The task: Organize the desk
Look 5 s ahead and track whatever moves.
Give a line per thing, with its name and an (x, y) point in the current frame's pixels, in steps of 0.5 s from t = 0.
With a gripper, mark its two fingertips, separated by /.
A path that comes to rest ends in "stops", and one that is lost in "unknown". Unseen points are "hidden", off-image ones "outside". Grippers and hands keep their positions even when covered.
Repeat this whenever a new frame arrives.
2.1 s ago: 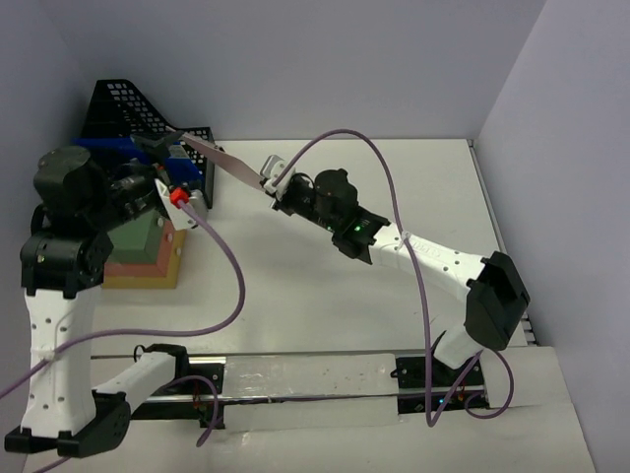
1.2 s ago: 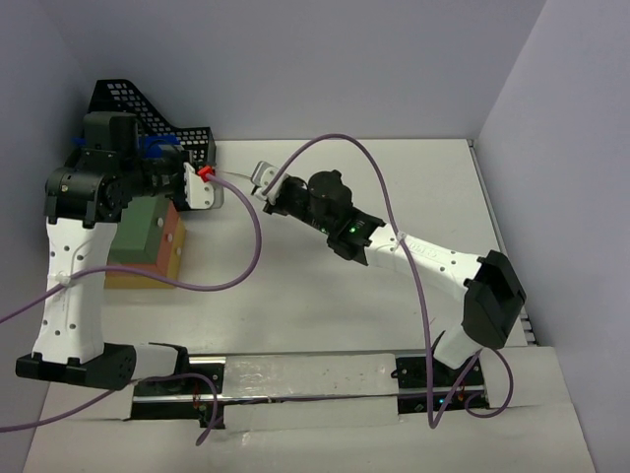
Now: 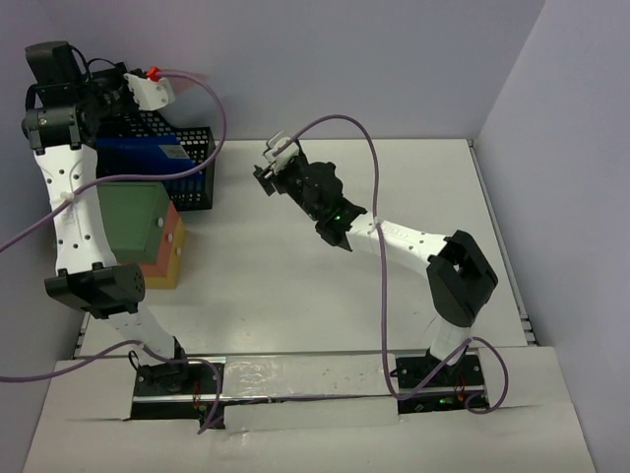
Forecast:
pink clipboard: (153, 86) (154, 99) (155, 107) (156, 114) (157, 121) (162, 125) (164, 128) (165, 127) (165, 123) (174, 117) (201, 110)
robot's left gripper: (140, 76)/(140, 76) (147, 91)/(147, 91) (155, 111)/(155, 111) (158, 117)/(158, 117) (150, 122)/(150, 122) (145, 120)/(145, 120) (154, 117)/(154, 117) (161, 125)/(161, 125) (163, 123)/(163, 123) (168, 85)/(178, 125) (87, 38)/(119, 51)
robot's right gripper: (257, 164)/(277, 147) (240, 142)/(258, 126) (209, 121)/(224, 99) (191, 132)/(209, 112) (207, 152)/(224, 137) (206, 143)/(223, 127) (189, 147)/(200, 127) (194, 137)/(196, 133) (190, 139)/(190, 139) (199, 130)/(199, 130) (220, 126)/(220, 126)

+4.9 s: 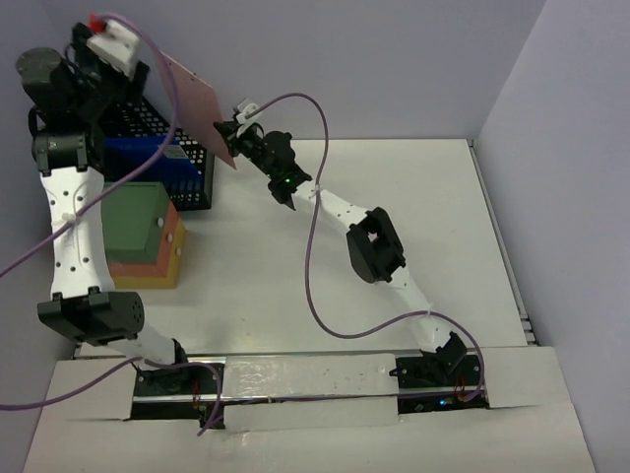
pink clipboard: (197, 110) (211, 107) (207, 114) (203, 115) (198, 97) (196, 85) (200, 115) (203, 145) (187, 137) (146, 120) (137, 125)
black mesh file rack: (148, 155) (148, 155) (148, 155) (152, 156) (179, 163) (203, 166) (207, 167) (206, 166) (191, 161) (154, 152) (143, 155)
blue folder: (140, 162) (140, 162) (140, 162) (143, 162) (166, 171) (185, 177) (189, 177) (189, 177) (178, 169) (147, 155) (134, 161)
robot's left gripper: (111, 43)/(146, 64) (49, 84)/(82, 84) (63, 121)/(85, 119) (92, 120)/(92, 120) (129, 113)/(129, 113) (165, 110)/(165, 110) (165, 110)/(165, 110) (164, 110)/(164, 110) (148, 110)/(148, 110) (81, 120)/(81, 120) (81, 117)/(81, 117)
robot's right gripper: (215, 124)/(215, 124) (229, 125)/(229, 125) (225, 132)/(225, 132) (226, 133)/(226, 133) (227, 112)/(227, 112) (227, 107)/(227, 107) (225, 144)/(225, 144) (227, 163)/(227, 163) (226, 173)/(241, 157) (234, 154)/(251, 137) (237, 159)/(255, 142)

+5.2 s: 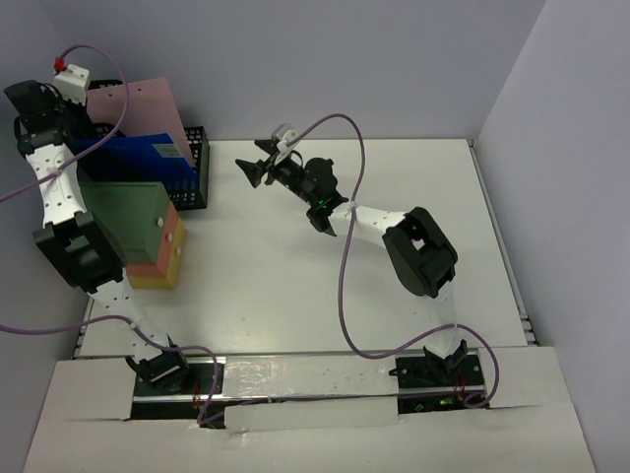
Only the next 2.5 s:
robot's left gripper: (81, 115)/(81, 115) (80, 109)/(84, 110) (60, 91)/(81, 96) (89, 63)/(120, 74) (162, 209)/(190, 226) (149, 269)/(179, 281)
robot's right gripper: (237, 159)/(255, 142) (237, 160)/(255, 143) (242, 161)/(260, 143) (305, 151)/(336, 141) (375, 232)/(405, 232) (393, 241)/(424, 250)

